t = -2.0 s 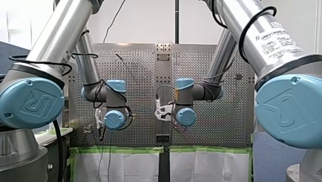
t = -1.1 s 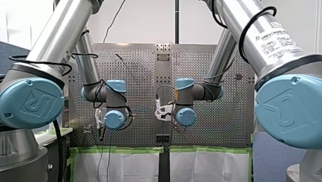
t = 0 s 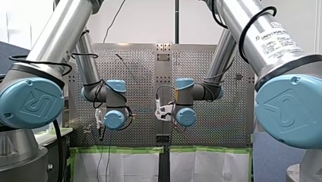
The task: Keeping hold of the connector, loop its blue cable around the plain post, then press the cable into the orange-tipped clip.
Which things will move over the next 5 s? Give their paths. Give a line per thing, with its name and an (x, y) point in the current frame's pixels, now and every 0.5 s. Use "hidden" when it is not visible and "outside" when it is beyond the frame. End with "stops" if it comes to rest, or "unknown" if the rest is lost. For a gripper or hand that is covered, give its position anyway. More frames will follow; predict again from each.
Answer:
blue cable with connector: (120, 126) (120, 126) (120, 126) (120, 126) (120, 126) (120, 126) (120, 126) (119, 125) (119, 125) (119, 119) (118, 109)
robot's left gripper: (126, 111) (126, 111) (126, 111) (126, 111) (126, 111) (126, 111) (126, 112) (127, 114) (127, 112) (127, 99) (124, 83)
robot's right gripper: (173, 107) (173, 107) (173, 107) (173, 107) (173, 107) (173, 107) (173, 107) (172, 120) (171, 117) (167, 97) (166, 73)

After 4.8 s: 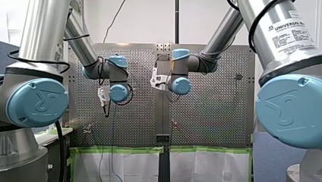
blue cable with connector: (119, 114) (116, 101) (114, 92) (109, 87) (103, 85) (103, 87) (102, 89) (104, 94) (107, 99) (110, 104) (113, 107)
robot's left gripper: (126, 89) (122, 73) (117, 51) (113, 40) (109, 39) (104, 48) (98, 49) (103, 56) (104, 61) (111, 72) (110, 72)
robot's right gripper: (166, 81) (167, 58) (171, 39) (167, 48) (165, 43) (164, 48) (163, 50) (164, 51) (163, 58) (161, 76) (160, 91)

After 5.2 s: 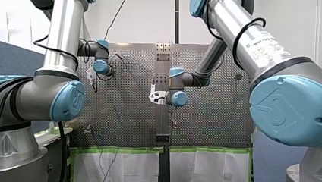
blue cable with connector: (113, 108) (114, 106) (116, 103) (119, 103) (122, 103) (123, 103) (124, 104) stops
robot's right gripper: (160, 97) (163, 113) (164, 129) (171, 143) (179, 158) (187, 176) (193, 168) (194, 153) (196, 143) (196, 131) (195, 128)

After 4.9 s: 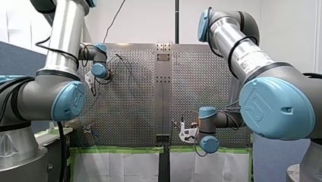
robot's left gripper: (108, 76) (108, 76) (109, 77) (107, 78) (106, 76) (101, 64) (102, 40) (110, 33) (120, 34) (118, 35) (117, 42)
robot's right gripper: (195, 128) (200, 129) stops

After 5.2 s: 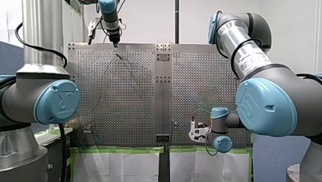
robot's left gripper: (116, 43) (113, 45) (107, 44) (107, 44) (115, 44) (131, 44) (140, 44) (133, 59) (133, 64) (131, 63) (131, 68)

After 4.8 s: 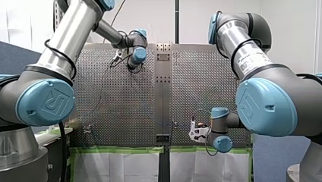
robot's left gripper: (131, 67) (133, 75) (133, 84) (135, 88) (140, 97) (142, 102) (146, 114) (151, 120) (157, 123) (158, 126) (158, 127)

